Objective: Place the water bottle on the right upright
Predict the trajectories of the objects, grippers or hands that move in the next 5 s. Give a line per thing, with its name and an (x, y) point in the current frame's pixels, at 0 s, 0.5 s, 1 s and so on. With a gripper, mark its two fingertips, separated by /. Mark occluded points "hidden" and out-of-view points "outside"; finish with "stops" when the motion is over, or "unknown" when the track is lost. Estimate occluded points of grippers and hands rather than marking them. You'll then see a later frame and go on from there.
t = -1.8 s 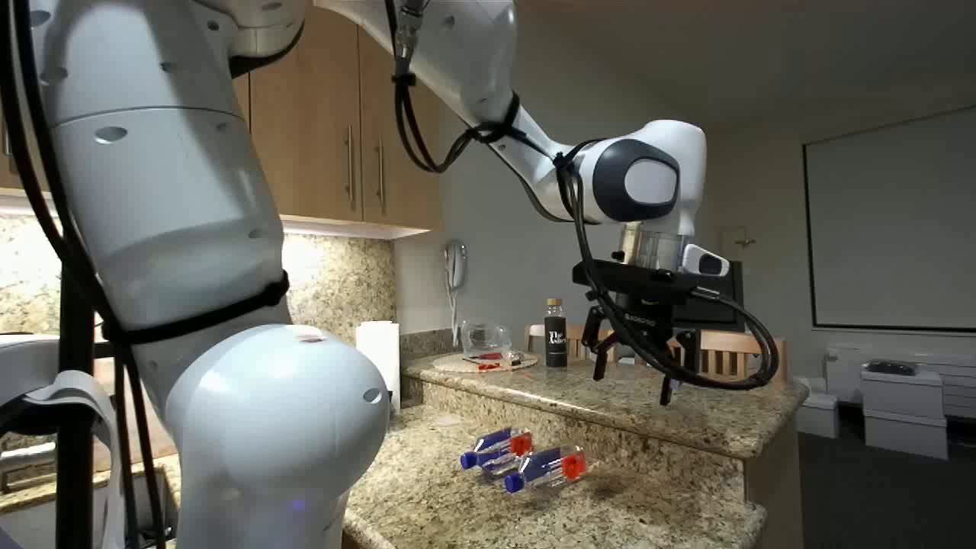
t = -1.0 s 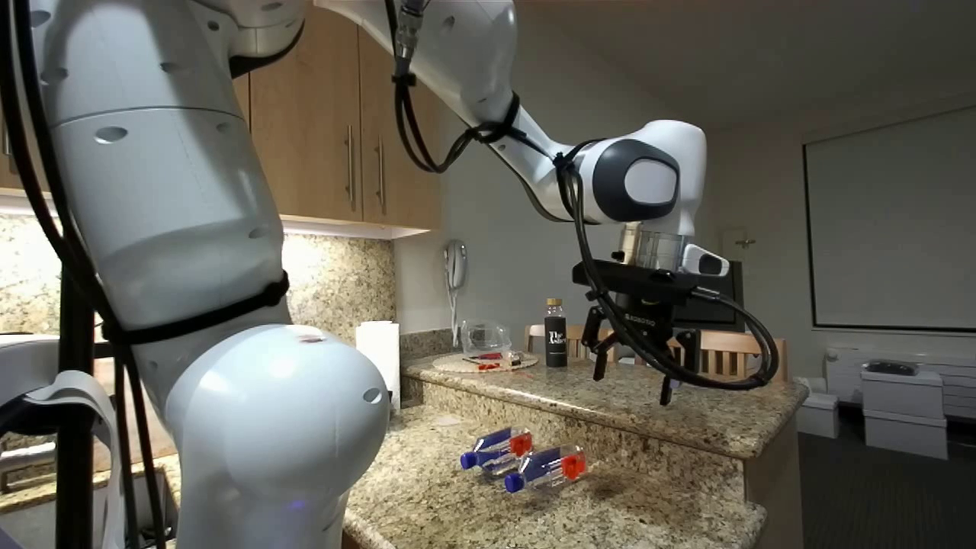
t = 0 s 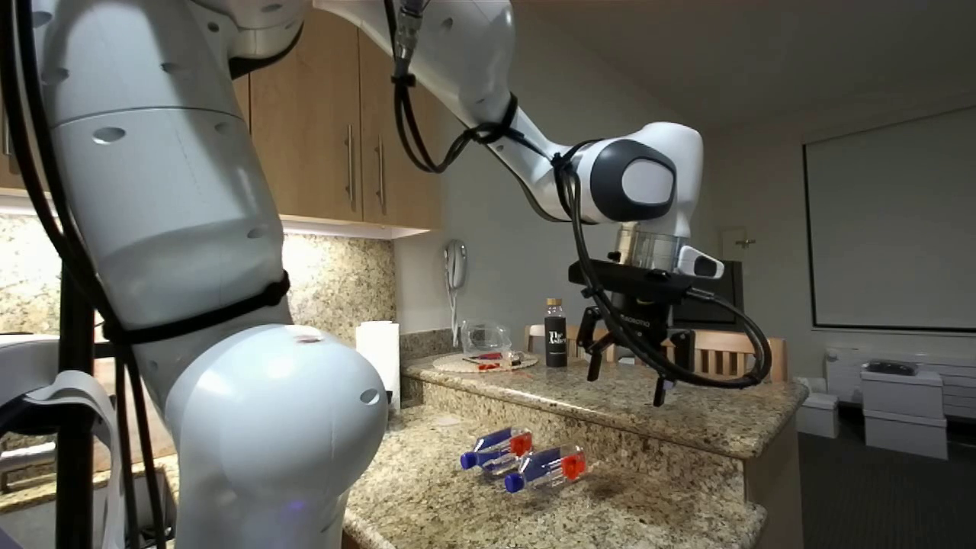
gripper: (655, 405)/(595, 383) (641, 407)/(581, 383) (640, 407)/(580, 382) (633, 409)/(575, 384) (593, 436)/(539, 415) (529, 447)/(485, 424) (524, 446)/(480, 423) (515, 470)/(472, 445) (503, 493)/(464, 469) (515, 492)/(478, 474) (515, 496)/(479, 479)

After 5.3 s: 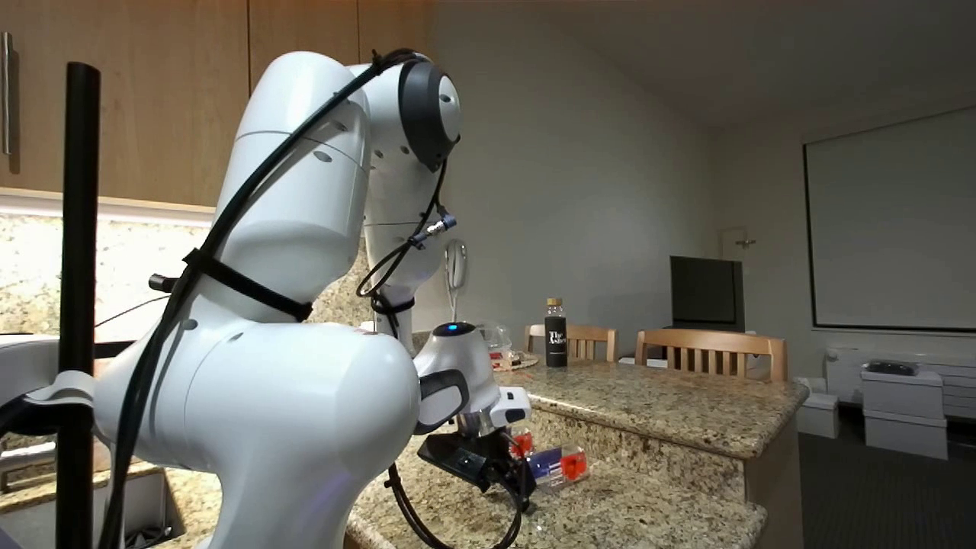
clear water bottle with blue cap: (547, 470) (547, 470) (547, 470) (547, 471) (546, 473) (540, 463) (535, 453) (529, 445) (529, 457) (538, 466) (541, 469)
gripper: (522, 507)/(486, 489) (536, 498)/(501, 482) (534, 497)/(510, 485) (530, 501)/(523, 497) (521, 507)/(517, 505) (511, 493)/(507, 491) (500, 432)/(497, 431) (508, 417)/(504, 415) (513, 420)/(509, 418) (505, 419)/(494, 414) (492, 427)/(464, 412)

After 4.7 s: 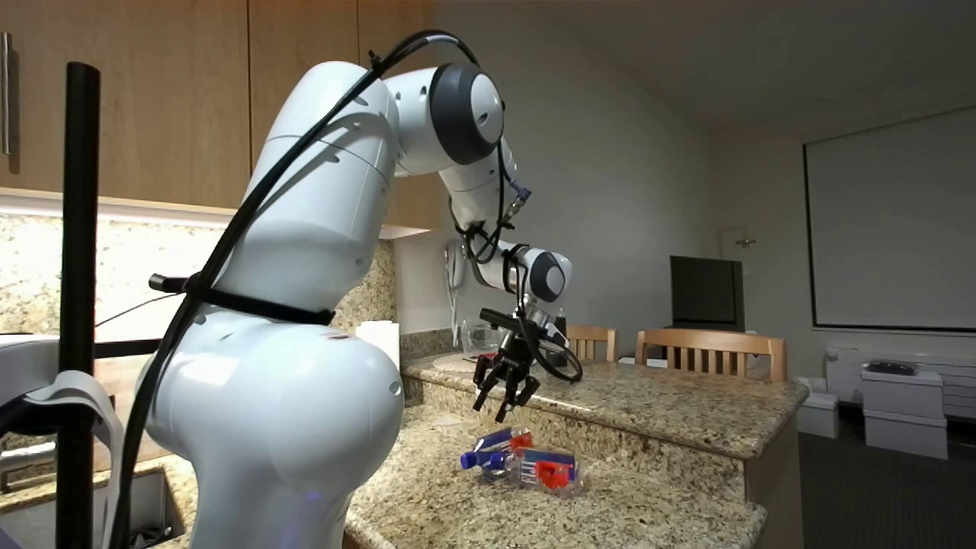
gripper: (498, 421)/(478, 411) (493, 434)/(456, 413) (485, 437)/(445, 418) (481, 471)/(440, 449) (519, 496)/(483, 473) (523, 495)/(508, 486) (526, 489)/(524, 488) (544, 480)/(541, 478) (548, 435)/(546, 435) (534, 437)/(516, 432) (512, 459)/(477, 444)

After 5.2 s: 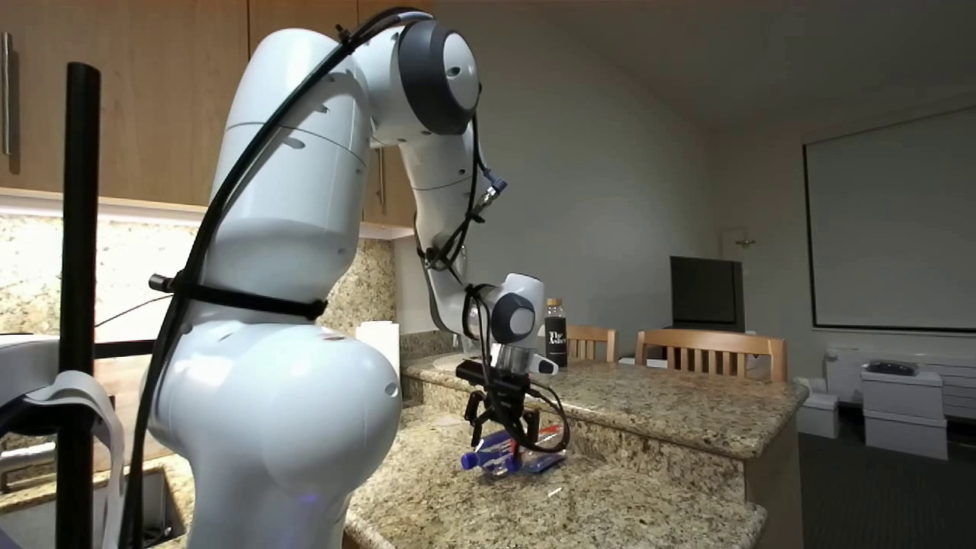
clear water bottle with blue cap: (538, 453) (538, 453) (538, 453) (540, 453) (541, 452) (544, 452) (549, 453) (554, 455) stops
gripper: (514, 462)/(477, 446) (523, 463)/(486, 449) (531, 471)/(494, 457) (526, 464)/(491, 450) (529, 459)/(494, 447) (534, 469)/(500, 456) (533, 487)/(513, 478) (526, 480)/(523, 479) (527, 480)/(516, 476) (538, 480)/(511, 468) (547, 474)/(515, 460)

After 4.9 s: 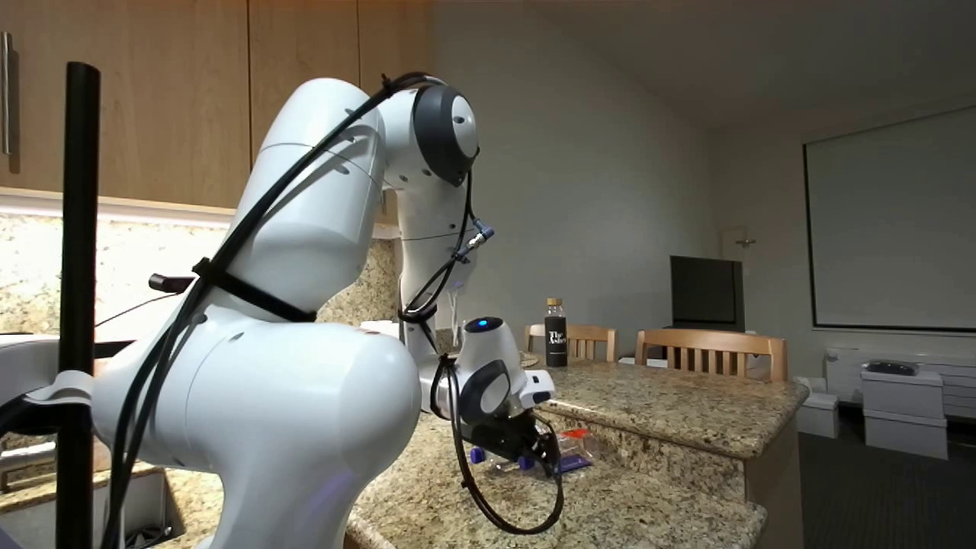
clear water bottle with blue cap: (558, 454) (559, 454) (559, 454) (558, 453) (558, 449) (559, 442) (561, 437) (563, 433) (566, 430) stops
gripper: (548, 473)/(514, 459) (540, 477)/(522, 469) (533, 479)/(531, 478) (534, 477)/(532, 476) (537, 471)/(534, 470) (532, 455)/(530, 454) (529, 424)/(526, 423) (535, 410)/(533, 410) (543, 405)/(541, 405) (548, 401)/(546, 400) (553, 397)/(550, 397)

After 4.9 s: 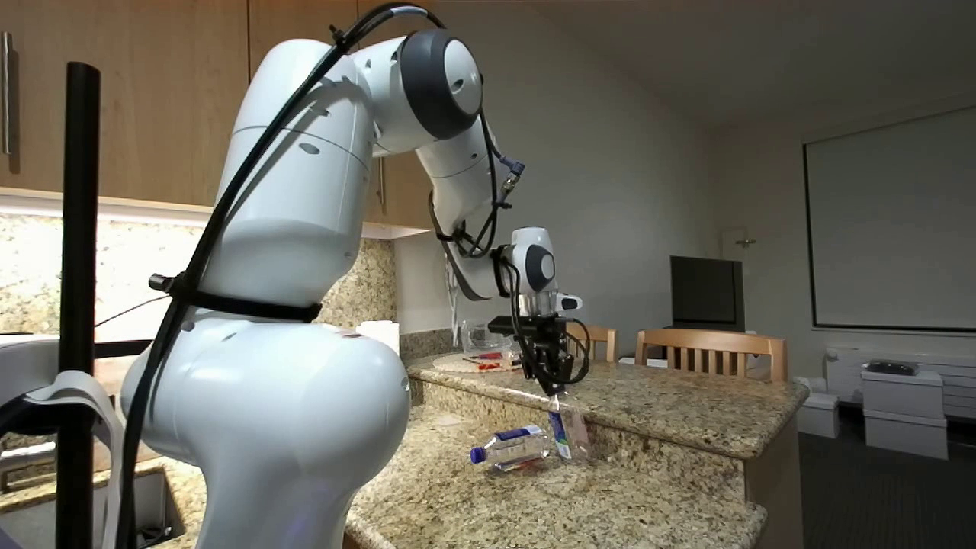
gripper: (553, 397)/(550, 397) (557, 396)/(554, 396) (564, 396)/(562, 396) (569, 392)/(567, 392) (571, 391)/(569, 390) (554, 383)/(552, 382) (522, 377)/(505, 368) (516, 399)/(483, 378) (508, 413)/(486, 401) (508, 402)/(504, 400) (524, 396)/(520, 395)

